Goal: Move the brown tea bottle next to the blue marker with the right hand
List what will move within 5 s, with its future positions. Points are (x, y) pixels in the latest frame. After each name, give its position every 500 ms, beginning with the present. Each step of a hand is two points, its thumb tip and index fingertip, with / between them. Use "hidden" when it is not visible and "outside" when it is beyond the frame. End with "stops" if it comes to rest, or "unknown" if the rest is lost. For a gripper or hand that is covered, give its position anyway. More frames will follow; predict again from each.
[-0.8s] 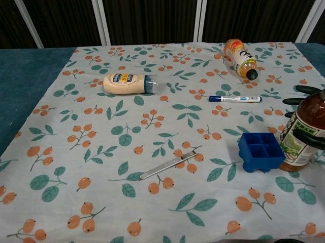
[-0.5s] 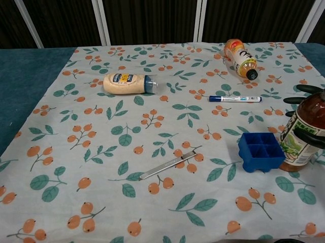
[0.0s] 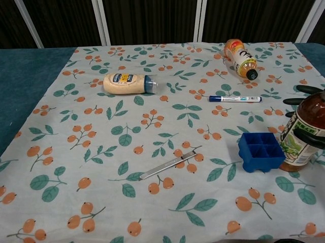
brown tea bottle: (309, 129) (309, 129) (307, 115) (304, 50) hidden (305, 10) (308, 16) (303, 20) hidden (306, 16) (298, 40)
right black robot hand: (295, 132)/(297, 88) (295, 131)/(289, 95) (295, 115)/(288, 94) outside outside outside (300, 49)/(287, 15) (287, 22)/(276, 9) outside outside (275, 53)/(270, 50)

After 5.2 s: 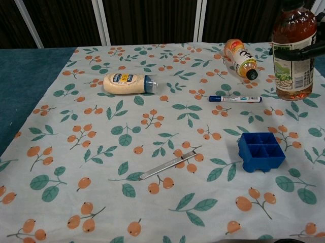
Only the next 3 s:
brown tea bottle: (294, 52) (283, 60) (270, 86) (270, 90) (279, 99) stops
right black robot hand: (275, 53)/(270, 50) (268, 55)/(264, 45) (256, 81)/(251, 70) (259, 84)/(254, 61) (278, 76)/(276, 42) (304, 58)/(307, 18) outside

